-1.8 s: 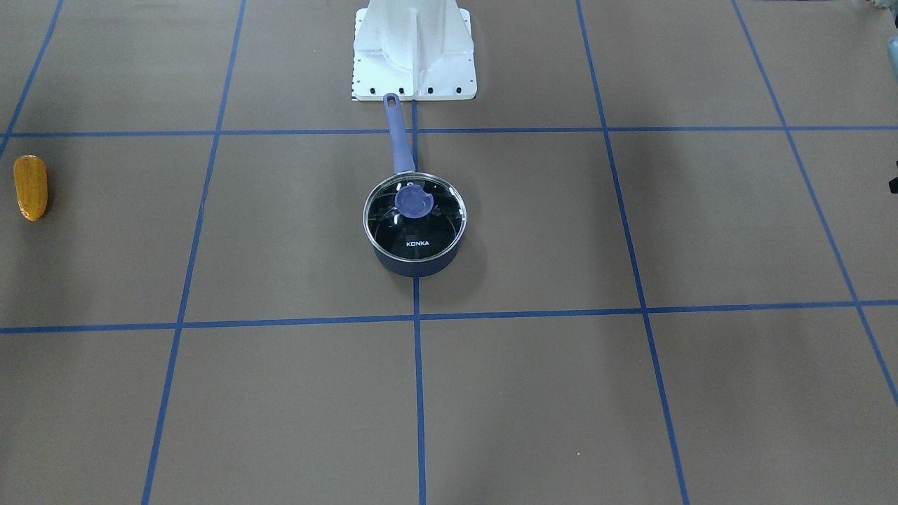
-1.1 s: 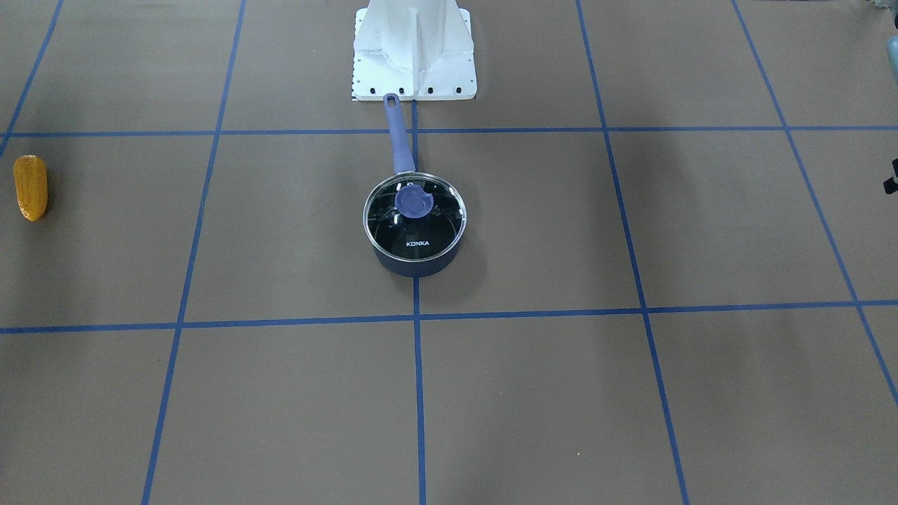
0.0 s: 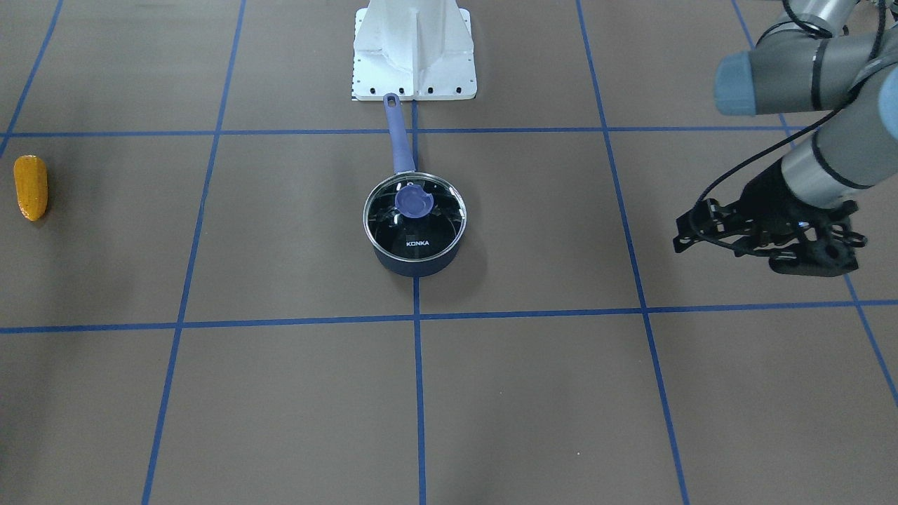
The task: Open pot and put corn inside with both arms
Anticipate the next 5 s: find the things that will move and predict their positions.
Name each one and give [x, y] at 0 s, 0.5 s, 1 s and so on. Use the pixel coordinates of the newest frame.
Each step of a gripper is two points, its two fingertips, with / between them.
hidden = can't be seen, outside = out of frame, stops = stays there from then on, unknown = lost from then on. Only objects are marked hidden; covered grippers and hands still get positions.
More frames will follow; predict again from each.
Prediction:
yellow corn cob: [31, 188] [31, 188] [31, 188] [31, 188] [31, 188] [34, 190] [44, 197] [54, 205] [61, 210] [68, 215] [77, 219]
robot's left gripper: [734, 252]/[679, 248] [611, 255]/[553, 256] [522, 227]/[463, 229] [473, 212]/[415, 215] [470, 211]/[411, 213] [471, 211]/[412, 213] [472, 212]/[413, 213] [457, 200]/[401, 199] [443, 204]/[390, 201] [440, 208]/[389, 205] [439, 211]/[399, 208]
robot's right gripper: outside outside [9, 190]/outside [38, 186]/outside [50, 179]/outside [49, 178]/[11, 188] [50, 183]/[26, 190] [70, 194]/[47, 202] [81, 202]/[58, 211] [87, 203]/[63, 212] [90, 207]/[66, 216]

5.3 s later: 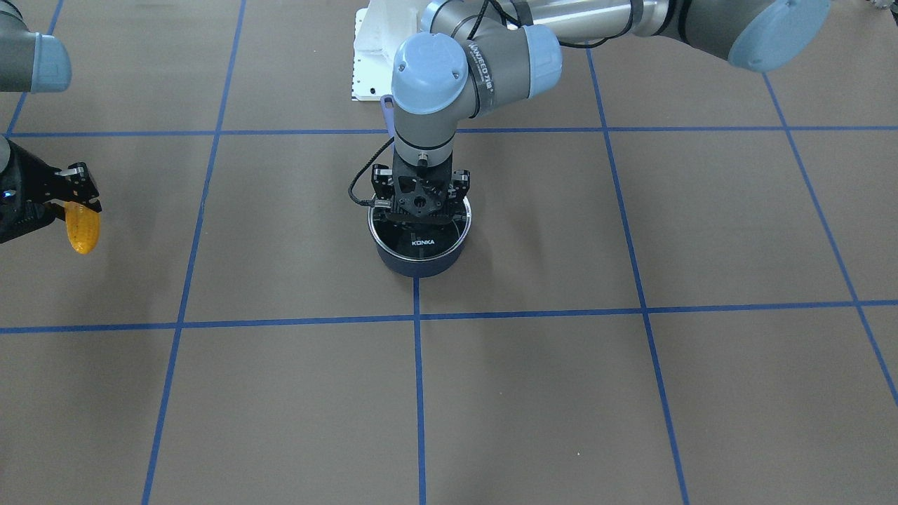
yellow corn cob: [81, 222] [92, 223] [103, 225] [114, 227] [198, 222] [286, 216] [373, 210] [414, 214] [427, 219] [432, 224] [436, 227]
glass lid with blue knob: [420, 215] [420, 215] [421, 215] [422, 215] [482, 232] [545, 251] [608, 270] [668, 274] [693, 267] [707, 256] [715, 250]
robot's left gripper: [439, 210]/[400, 207] [439, 209]/[401, 205] [440, 209]/[402, 205] [440, 207]/[403, 203] [461, 212]/[422, 207] [548, 239]/[508, 232] [632, 264]/[592, 254] [700, 272]/[661, 259] [737, 262]/[699, 249] [752, 253]/[716, 241] [744, 251]/[710, 240]
robot's right gripper: [100, 209]/[75, 218] [125, 211]/[99, 220] [131, 212]/[105, 220] [134, 211]/[108, 220] [182, 208]/[157, 217] [303, 183]/[279, 192] [386, 196]/[364, 206] [429, 201]/[407, 213] [441, 189]/[394, 214] [384, 206]/[330, 228] [322, 224]/[268, 246]

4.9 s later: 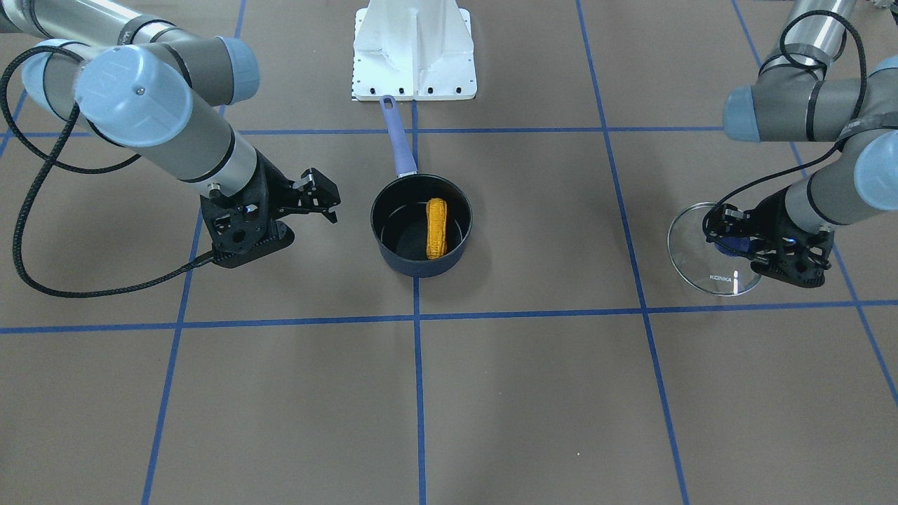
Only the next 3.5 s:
glass lid with blue knob: [717, 248] [708, 255] [699, 261] [695, 263] stops
robot's left gripper: [746, 249]/[711, 238] [740, 262]/[706, 251] [728, 263]/[695, 253] [720, 262]/[686, 250] [732, 264]/[685, 248] [825, 277]/[770, 259] outside/[866, 241] outside/[896, 229]
robot's right gripper: [335, 221]/[280, 243] [310, 228]/[256, 250] [305, 229]/[252, 252] [302, 229]/[249, 253] [288, 234]/[235, 258] [218, 256]/[158, 277] [152, 300]/[80, 317] outside

